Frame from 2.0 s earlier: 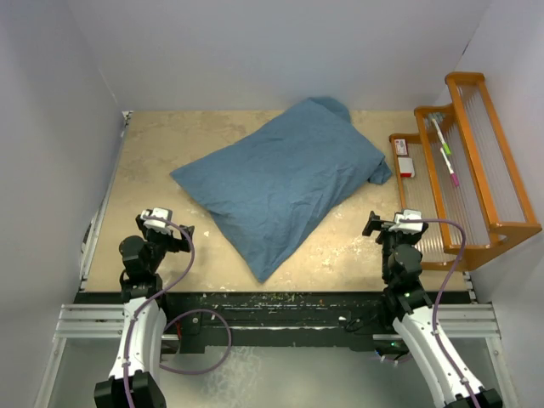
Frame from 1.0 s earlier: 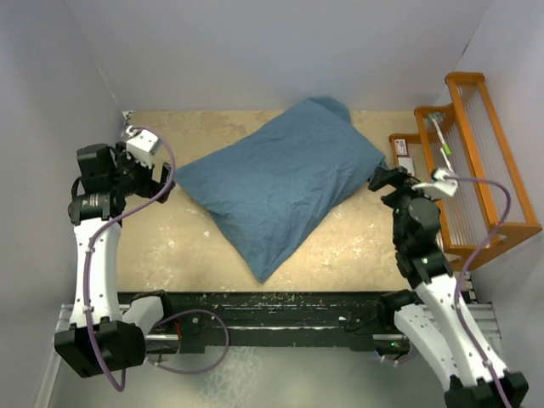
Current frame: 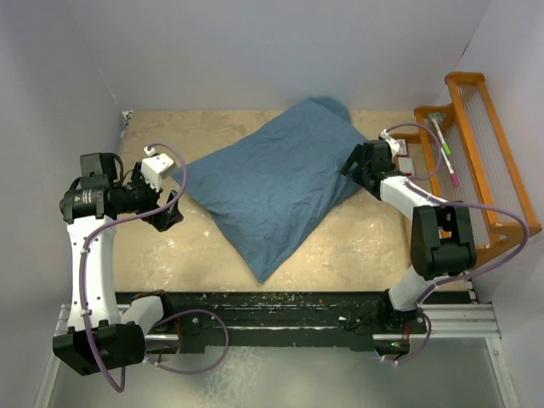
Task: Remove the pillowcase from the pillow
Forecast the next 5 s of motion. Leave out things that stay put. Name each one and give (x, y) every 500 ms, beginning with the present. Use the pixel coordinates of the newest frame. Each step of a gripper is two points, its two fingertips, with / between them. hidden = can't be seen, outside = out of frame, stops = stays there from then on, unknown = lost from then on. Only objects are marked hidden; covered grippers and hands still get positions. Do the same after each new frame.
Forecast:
blue pillowcase: (280, 181) (280, 181) (280, 181) (280, 181) (271, 184) (231, 200) stops
robot's left gripper: (162, 197)/(183, 217) (157, 191)/(180, 210) (155, 191)/(178, 210) (154, 193)/(177, 213) (154, 195)/(176, 216) (174, 206)/(190, 228) (203, 228)/(208, 256) (193, 235)/(193, 235) (190, 198)/(191, 200) (202, 232)/(207, 260) (211, 229)/(211, 229)
robot's right gripper: (345, 170)/(367, 182) (301, 177)/(302, 177) (253, 212)/(272, 211) (320, 157)/(347, 166) (331, 174)/(331, 174) (248, 216)/(262, 219) (308, 186)/(325, 195) (305, 207)/(322, 214) (290, 201)/(309, 206) (289, 221)/(309, 225) (285, 221)/(303, 224)

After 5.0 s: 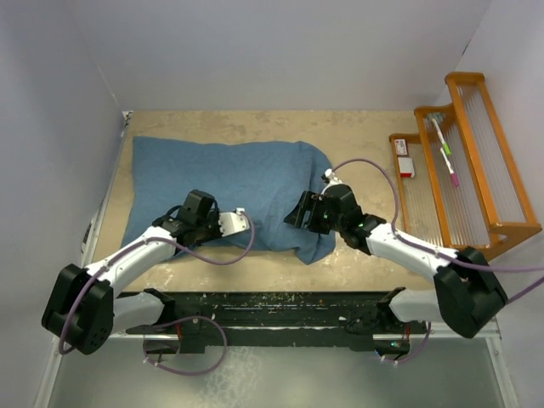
blue pillowcase: (230, 198) (236, 202) (222, 204) (219, 205) (214, 207) (202, 194) (203, 201) (202, 212) (214, 212) (204, 212) (200, 216)
robot's left gripper: (211, 228)/(211, 228) (199, 158)/(199, 158) (191, 167)/(191, 167) (187, 176)/(187, 176) (182, 182)/(183, 184) (201, 157)/(213, 200) (204, 158)/(221, 193) (217, 183)/(217, 183) (215, 178)/(215, 178) (205, 173)/(205, 173) (201, 183)/(201, 183)
robot's right gripper: (285, 220)/(304, 224) (296, 194)/(316, 198) (307, 227)/(329, 218) (287, 209)/(310, 194) (267, 213)/(272, 204) (253, 145)/(255, 143) (225, 144)/(227, 142) (237, 172)/(240, 169) (291, 173)/(310, 152) (292, 229)/(300, 223) (270, 211)/(287, 198)

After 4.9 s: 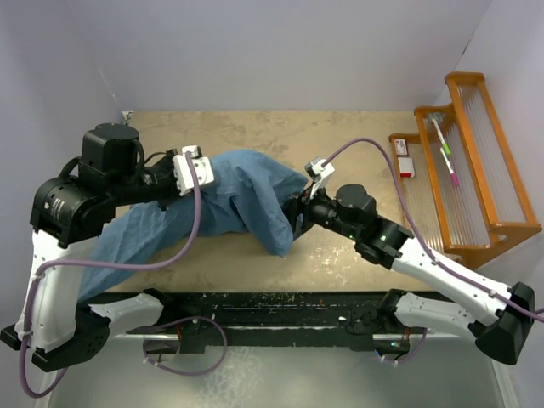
blue pillowcase: (198, 216) (211, 218) (214, 213) (221, 208) (254, 178) (224, 219) (227, 216) (211, 191) (240, 182) (233, 206) (224, 221)
white pillow with yellow stripe: hidden hidden (214, 213) hidden hidden hidden (227, 216) hidden (240, 181) (233, 207) (223, 223)
robot's left gripper: (202, 181)/(202, 181) (203, 199)/(203, 199) (206, 203)/(206, 203) (221, 170)/(221, 170) (249, 127)/(249, 127) (248, 160)/(248, 160) (241, 157)/(241, 157) (223, 121)/(231, 159) (184, 142)/(194, 189) (204, 151)/(204, 193) (192, 152)/(195, 193)
robot's right gripper: (269, 215)/(284, 203) (272, 179)/(292, 165) (267, 123)/(284, 115) (287, 158)/(309, 134) (293, 118)/(317, 92) (287, 202)/(293, 167) (259, 241)/(262, 205) (245, 195)/(247, 193) (252, 159)/(254, 158) (236, 204)/(237, 202) (219, 222)/(219, 221)

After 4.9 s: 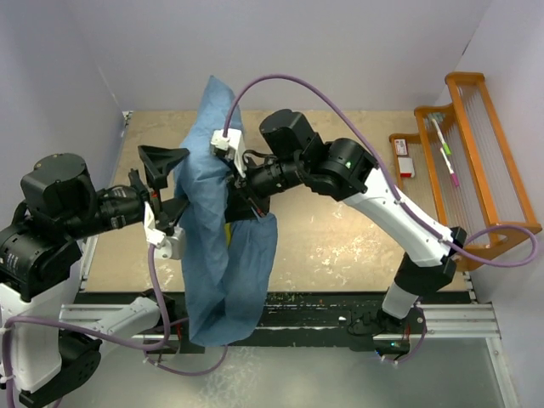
blue pillowcase: (224, 219) (218, 231) (235, 217) (249, 193) (251, 180) (252, 180) (241, 190) (235, 194) (233, 192) (238, 188) (237, 181)
white pillow with yellow stripe: (224, 221) (216, 236) (233, 221) (245, 195) (247, 182) (247, 180) (239, 191) (234, 196) (233, 196) (236, 196) (238, 195)
robot's left gripper: (192, 151)/(195, 193) (199, 186)/(198, 202) (214, 172)/(215, 175) (208, 142)/(210, 145) (202, 125)/(204, 127) (202, 128)/(205, 131) (204, 136)/(206, 138) (205, 138)/(207, 140) (201, 135)/(203, 138) (200, 135)/(202, 138) (210, 144)/(212, 147)
robot's right gripper: (223, 219)/(223, 218) (208, 242)/(208, 240) (232, 209)/(234, 198) (288, 130)/(312, 119) (280, 186)/(291, 166) (249, 214)/(260, 197) (277, 194)/(297, 179) (276, 231)/(287, 212) (283, 224)/(284, 223) (302, 210)/(302, 210) (292, 196)/(297, 194)

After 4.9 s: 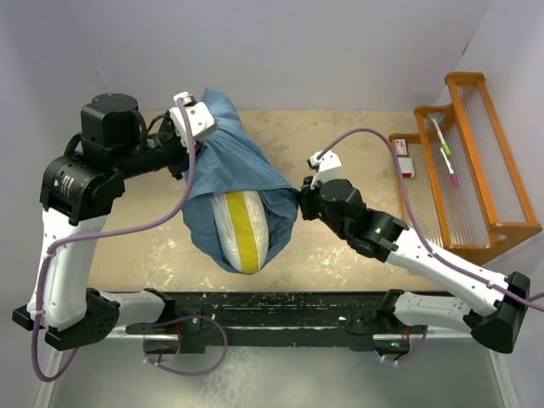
blue pillowcase: (236, 183) (244, 172) (243, 160) (239, 163) (228, 165) (232, 156) (237, 153) (221, 162) (209, 171) (203, 175) (196, 172)
white pillow with yellow stripe: (237, 197) (245, 180) (248, 166) (244, 169) (233, 171) (242, 155) (248, 147) (231, 157) (220, 166) (214, 171) (208, 169)
robot's left gripper: (209, 145)/(211, 148) (209, 124)/(211, 127) (202, 107)/(205, 110) (203, 107)/(205, 110) (201, 109)/(203, 112) (177, 115)/(187, 125) (168, 147)/(195, 188) (184, 140)/(204, 178) (179, 149)/(195, 177) (183, 155)/(206, 191) (174, 153)/(195, 181)
robot's right gripper: (297, 194)/(298, 194) (321, 184)/(351, 172) (282, 196)/(308, 176) (250, 198)/(276, 174) (237, 197)/(260, 176) (270, 134)/(271, 133) (274, 110)/(275, 109) (247, 137)/(248, 136) (231, 150)/(232, 149) (223, 151)/(223, 150) (218, 151)/(219, 150)

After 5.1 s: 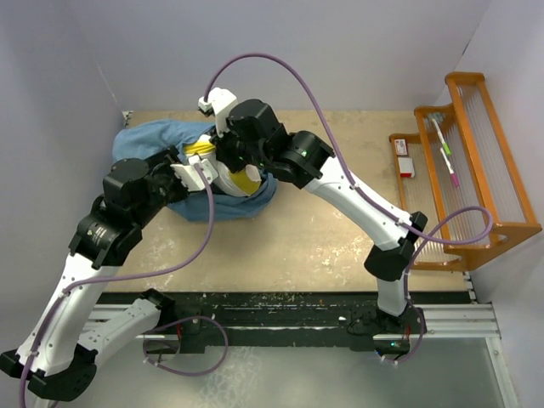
blue pillowcase: (195, 170) (206, 159) (220, 160) (225, 168) (237, 196) (251, 209) (238, 186) (237, 204) (241, 220) (241, 225) (242, 227)
white pillow with yellow stripe: (207, 168) (219, 162) (231, 165) (238, 174) (243, 184) (244, 174) (241, 142) (239, 155) (240, 171) (242, 175) (244, 176)
robot's left gripper: (171, 151)/(186, 171) (151, 143)/(163, 155) (150, 147)/(150, 147) (148, 112)/(148, 112) (157, 143)/(157, 143) (171, 181)/(174, 183) (123, 115)/(157, 148) (140, 98)/(166, 133) (172, 127)/(186, 159) (194, 131)/(204, 159) (192, 135)/(202, 163)
robot's right gripper: (220, 153)/(221, 152) (242, 151)/(243, 150) (263, 161)/(264, 160) (281, 187)/(282, 186) (286, 191)/(286, 189) (282, 142)/(283, 141) (275, 118)/(276, 118) (259, 140)/(259, 139) (266, 155)/(266, 153) (260, 167)/(260, 165) (262, 166)/(262, 165)

